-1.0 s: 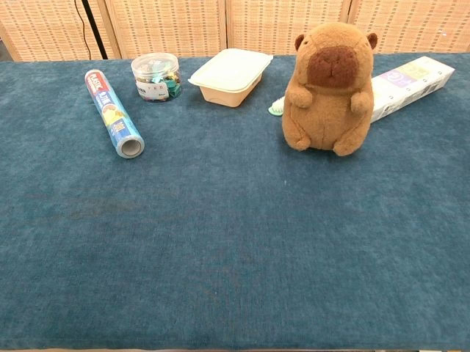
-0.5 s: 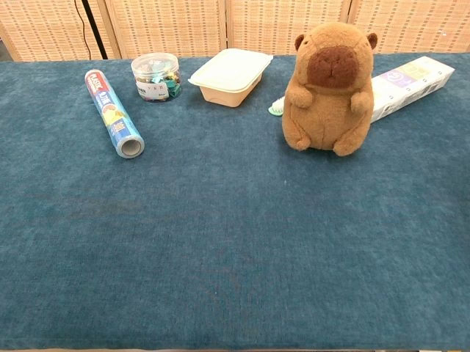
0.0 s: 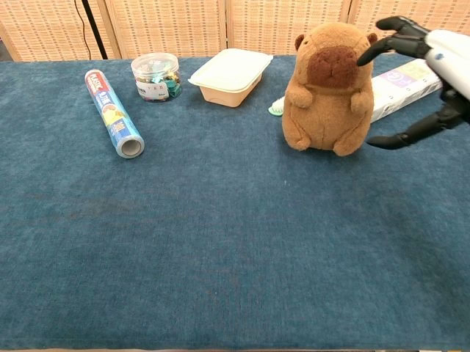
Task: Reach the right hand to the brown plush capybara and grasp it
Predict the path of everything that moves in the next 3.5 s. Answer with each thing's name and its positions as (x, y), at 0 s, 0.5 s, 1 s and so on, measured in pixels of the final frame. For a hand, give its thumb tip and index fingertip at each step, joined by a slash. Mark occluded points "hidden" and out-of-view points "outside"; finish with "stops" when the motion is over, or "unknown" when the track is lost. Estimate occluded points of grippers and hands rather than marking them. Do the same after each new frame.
right robot hand: (368, 142)/(359, 63) (369, 131)/(366, 77) (367, 128)/(372, 81) (360, 122)/(367, 88) (356, 111)/(360, 89) (356, 115)/(360, 92) (361, 110)/(363, 92) (363, 106)/(361, 91)

